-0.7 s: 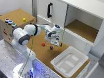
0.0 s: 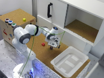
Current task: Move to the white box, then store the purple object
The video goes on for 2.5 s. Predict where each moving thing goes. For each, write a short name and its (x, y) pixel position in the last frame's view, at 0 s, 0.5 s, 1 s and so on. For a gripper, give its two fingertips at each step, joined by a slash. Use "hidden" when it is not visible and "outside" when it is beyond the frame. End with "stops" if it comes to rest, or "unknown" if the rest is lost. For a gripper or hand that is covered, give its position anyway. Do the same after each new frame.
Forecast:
purple block: (51, 48) (51, 48) (50, 47) (52, 46) (53, 45) (55, 44)
gripper: (54, 46)/(49, 44) (54, 46)/(48, 44) (52, 46)/(50, 45) (52, 46)/(50, 45) (53, 44)/(51, 43) (57, 43)/(54, 42)

